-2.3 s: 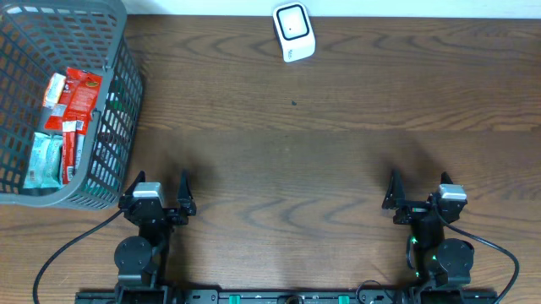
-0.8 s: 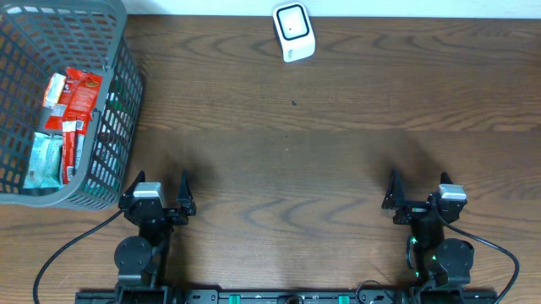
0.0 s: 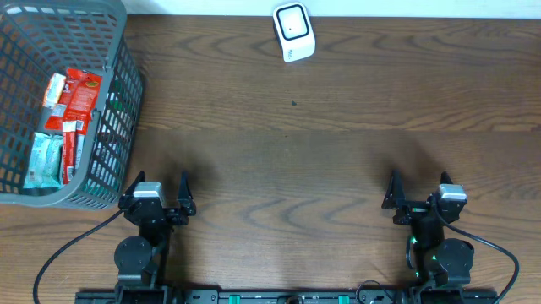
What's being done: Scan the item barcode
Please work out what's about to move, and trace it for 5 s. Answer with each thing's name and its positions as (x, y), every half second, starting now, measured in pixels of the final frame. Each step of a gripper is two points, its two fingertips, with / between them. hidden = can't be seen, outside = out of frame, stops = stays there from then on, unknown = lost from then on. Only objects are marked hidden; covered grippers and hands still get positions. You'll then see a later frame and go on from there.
robot's left gripper: (145, 173)/(184, 172) (145, 173)/(184, 172) (145, 173)/(184, 172) (156, 176)/(194, 178) (149, 171)/(191, 170) (119, 82)/(169, 79) (35, 80)/(88, 61) (31, 98)/(67, 72) (27, 86)/(63, 66) (28, 88)/(65, 69) (44, 96)/(78, 77)

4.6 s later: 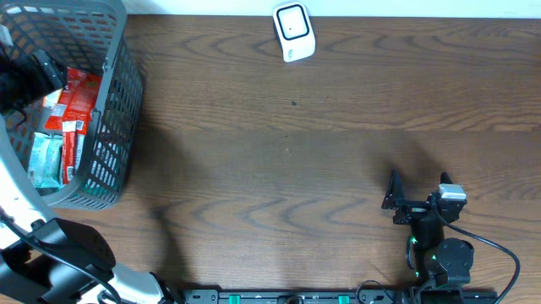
small jar with green lid: (113, 108) (113, 108) (113, 108) hidden hidden hidden hidden hidden (51, 76) (106, 82) (213, 133)
robot's left gripper: (28, 88)/(65, 69) (52, 97)/(86, 79) (70, 102)/(105, 86) (77, 115)/(111, 100) (85, 122)/(118, 108) (94, 131)/(121, 121) (92, 134)/(122, 123) (92, 134)/(119, 125) (33, 97)/(67, 84) (70, 86)/(110, 74) (189, 114)/(219, 112)

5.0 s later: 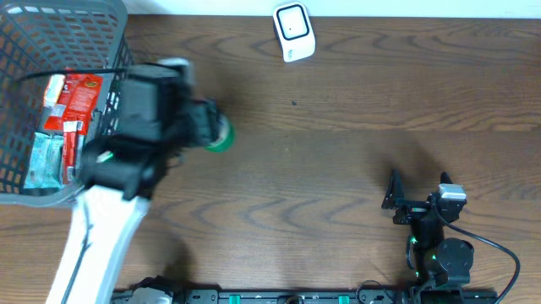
small jar with green lid: (213, 133) (270, 165) (279, 173) (279, 173) (279, 172) (281, 166) (282, 152) hidden hidden hidden (285, 144)
robot's left gripper: (189, 114)/(219, 112) (255, 146)/(280, 149) (265, 156)/(295, 163) (265, 154)/(302, 162) (265, 156)/(301, 166) (269, 154)/(294, 161) (271, 136)/(297, 141) (281, 115)/(307, 120) (281, 119)/(306, 125) (263, 144)/(295, 154) (239, 99)/(278, 104)

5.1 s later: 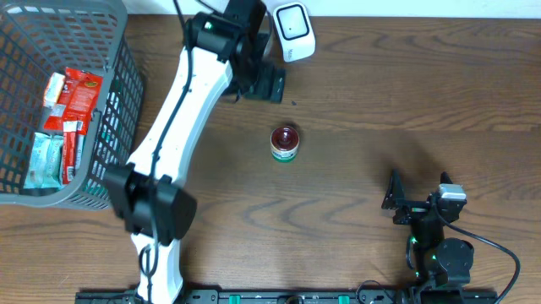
small jar with green lid: (285, 144) (285, 144) (284, 145) (277, 152) (285, 142) (298, 129) (302, 125) (300, 128) (301, 138) (306, 144) (303, 157)
robot's left gripper: (242, 87)/(282, 92) (272, 110)/(302, 118) (269, 133)/(298, 145) (264, 143)/(288, 154) (278, 117)/(303, 124) (278, 112)/(305, 116) (282, 113)/(305, 114) (284, 117)/(306, 119) (285, 129)/(307, 131) (291, 135)/(313, 138) (289, 147)/(311, 151)
robot's right gripper: (395, 170)/(439, 173) (395, 170)/(439, 173) (395, 171)/(439, 173) (395, 171)/(439, 173) (395, 170)/(439, 173) (395, 169)/(439, 171) (353, 183)/(381, 173) (325, 171)/(328, 170) (324, 173)/(326, 172) (311, 181)/(312, 180) (315, 174)/(315, 174)

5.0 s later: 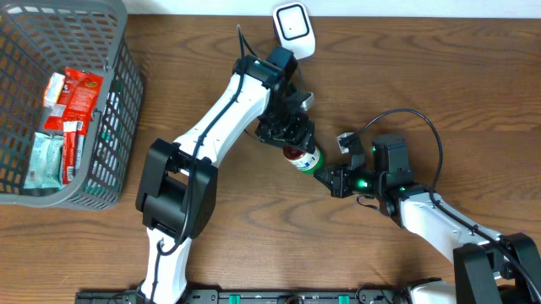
small jar with green lid: (303, 157) (307, 155) (305, 159) (297, 166) (293, 168) (290, 165) (276, 162) (267, 164) (258, 164) (262, 159) (286, 157)
robot's left gripper: (289, 147)/(311, 151) (291, 146)/(314, 150) (291, 156)/(313, 160) (283, 175)/(306, 180) (279, 176)/(311, 184) (267, 156)/(299, 163) (255, 148)/(288, 154) (250, 153)/(280, 158) (248, 163)/(272, 165) (246, 152)/(272, 154) (276, 144)/(303, 143)
robot's right gripper: (315, 174)/(315, 174) (311, 181)/(311, 181) (310, 175)/(310, 175) (313, 174)/(314, 173) (309, 173)/(321, 171) (310, 172)/(324, 170) (315, 160)/(329, 160) (317, 167)/(335, 168) (320, 168)/(340, 169) (346, 163)/(365, 168) (371, 167)/(392, 174)

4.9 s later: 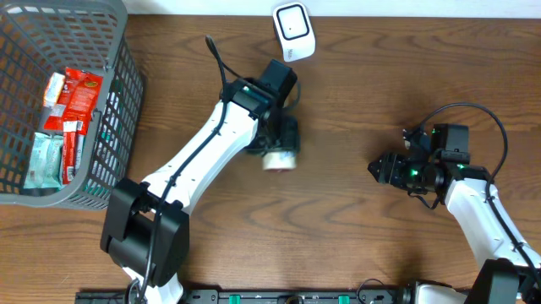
small jar with green lid: (280, 152) (312, 175) stops
robot's left gripper: (266, 149)/(293, 148) (300, 171)/(327, 172) (298, 175)/(323, 175) (294, 174)/(327, 175) (293, 173)/(329, 175) (285, 140)/(324, 142) (118, 61)/(165, 43) (13, 119)/(48, 86) (44, 150)/(70, 130) (54, 155)/(78, 137) (69, 157)/(83, 147)

